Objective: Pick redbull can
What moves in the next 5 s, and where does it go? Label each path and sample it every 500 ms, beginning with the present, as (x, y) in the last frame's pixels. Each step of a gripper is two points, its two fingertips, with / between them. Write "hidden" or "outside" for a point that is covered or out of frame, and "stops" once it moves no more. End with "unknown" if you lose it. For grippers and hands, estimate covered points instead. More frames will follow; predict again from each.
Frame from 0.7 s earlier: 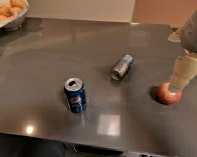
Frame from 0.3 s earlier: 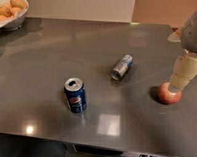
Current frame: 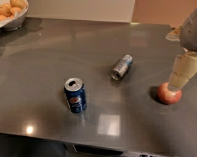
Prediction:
silver and blue Red Bull can: (122, 67) (122, 67) (122, 67) (122, 67) (122, 67) (122, 67) (122, 67) (122, 67) (122, 67) (122, 67) (123, 63)
robot gripper: (167, 38)/(172, 90) (149, 36)/(159, 81) (135, 34)/(147, 74) (124, 33)/(137, 69) (117, 37)/(134, 70) (112, 42)/(134, 73) (109, 48)/(137, 75) (106, 55)/(137, 79) (108, 61)/(131, 78) (111, 66)/(124, 75) (113, 62)/(124, 70)

